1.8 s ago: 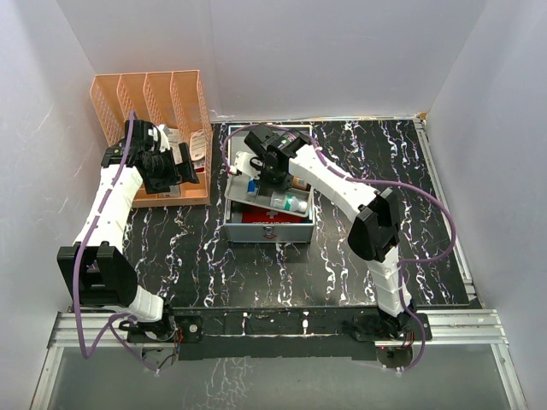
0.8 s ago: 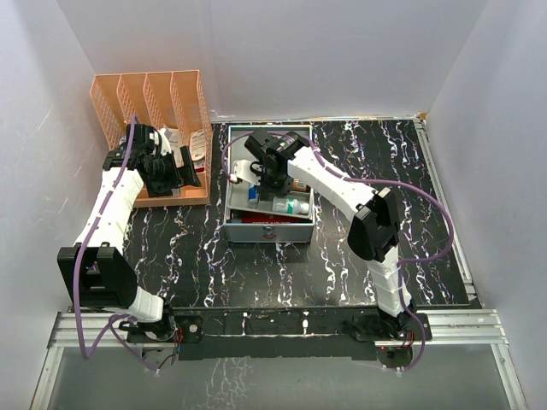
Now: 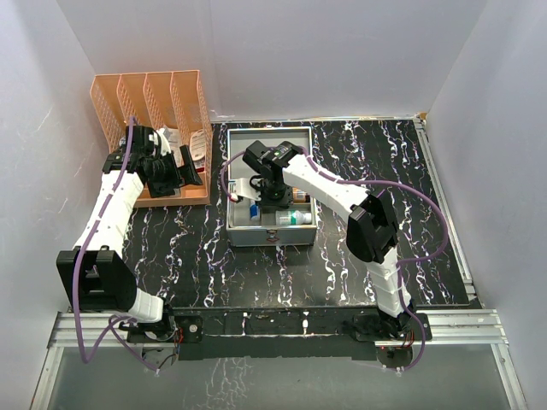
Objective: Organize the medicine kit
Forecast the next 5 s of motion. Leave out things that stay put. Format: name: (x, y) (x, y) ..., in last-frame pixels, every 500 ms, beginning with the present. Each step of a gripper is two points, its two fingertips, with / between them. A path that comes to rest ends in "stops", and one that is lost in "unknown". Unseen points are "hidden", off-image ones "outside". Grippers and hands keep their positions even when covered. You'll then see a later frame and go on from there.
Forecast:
robot's left gripper: (174, 192)/(201, 182) (175, 192)/(201, 182) (175, 192)/(202, 182) (175, 192)/(202, 182) (182, 156)/(207, 149) (207, 143)/(225, 135) (221, 141)/(233, 132) (232, 136)/(237, 126) (237, 135)/(236, 123) (236, 132)/(238, 123) (234, 136)/(238, 130)
robot's right gripper: (285, 208)/(285, 206) (284, 212)/(284, 210) (282, 212)/(282, 208) (280, 183)/(280, 176) (301, 133)/(331, 118) (323, 137)/(354, 135) (326, 139)/(355, 144) (324, 143)/(353, 147) (326, 141)/(355, 145) (327, 145)/(356, 149) (345, 126)/(377, 132)

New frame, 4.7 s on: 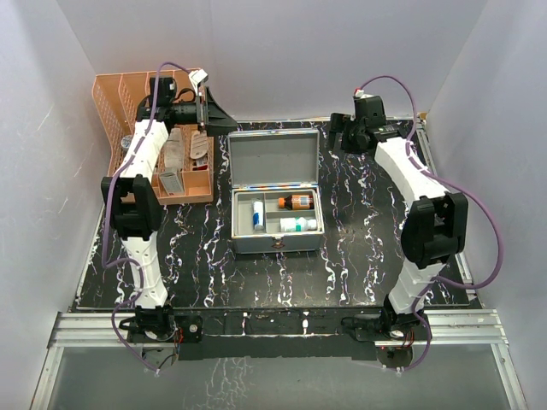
grey metal first aid case: (276, 191) (277, 196) (279, 217) stops
robot's left gripper: (235, 132)/(239, 124) (235, 144)/(239, 139) (242, 179)/(247, 179) (230, 178)/(247, 184) (227, 170)/(247, 174) (230, 161)/(251, 163) (234, 160)/(254, 161) (235, 161)/(255, 162) (235, 161)/(255, 162) (237, 159)/(257, 160) (238, 158)/(258, 158)
robot's right gripper: (328, 145)/(358, 149) (353, 120)/(386, 128) (349, 134)/(381, 141) (330, 170)/(363, 173) (324, 195)/(354, 193) (313, 242)/(338, 233) (294, 254)/(317, 243) (279, 256)/(304, 242) (281, 246)/(310, 242) (277, 245)/(306, 247) (277, 239)/(303, 247)

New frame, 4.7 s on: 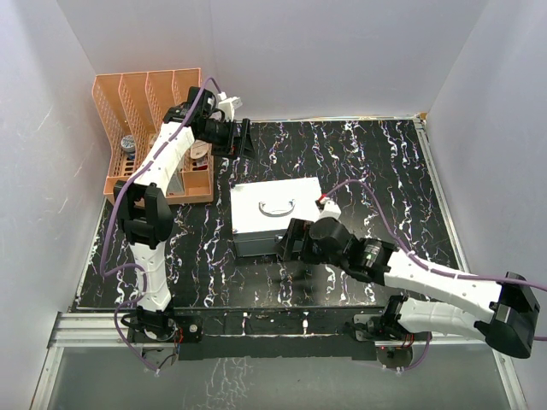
robot's right gripper: (275, 246)/(303, 250) (280, 240)/(303, 250) (277, 237)/(296, 249) (275, 239)/(292, 252) (269, 237)/(286, 248) (266, 235)/(282, 243) (264, 235)/(280, 242) (262, 236)/(277, 242) (261, 237)/(275, 242) (260, 239)/(275, 243) (258, 241)/(272, 243)

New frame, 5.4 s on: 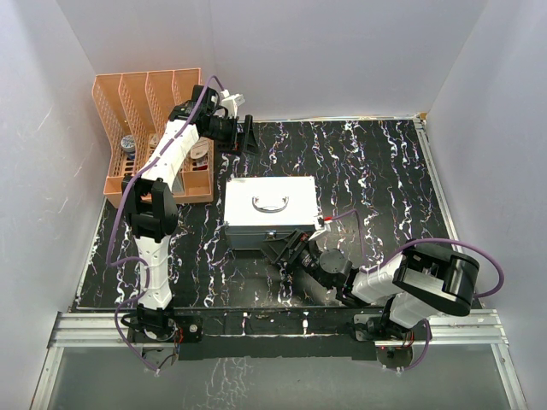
robot's right gripper: (257, 241)/(271, 243) (256, 242)/(270, 243) (254, 244)/(268, 244) (254, 242)/(268, 242) (256, 238)/(270, 239) (257, 237)/(271, 237) (257, 233)/(271, 234) (257, 230)/(270, 231) (258, 228)/(271, 230) stops

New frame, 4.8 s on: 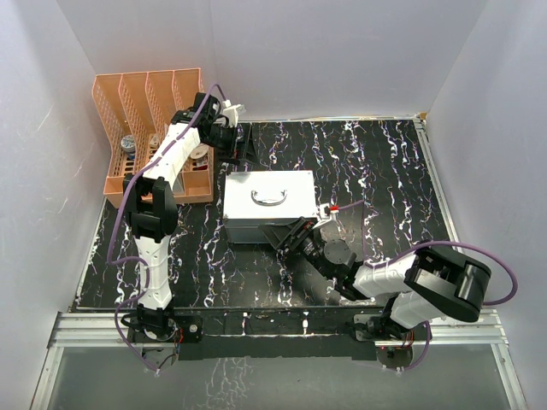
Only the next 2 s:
robot's left gripper: (240, 164)/(260, 164) (240, 165)/(259, 165) (240, 165)/(259, 165) (236, 148)/(257, 151) (208, 148)/(234, 151)
robot's right gripper: (261, 224)/(274, 225) (256, 224)/(271, 227) (255, 226)/(270, 229) (256, 215)/(272, 216) (297, 170)/(324, 180)

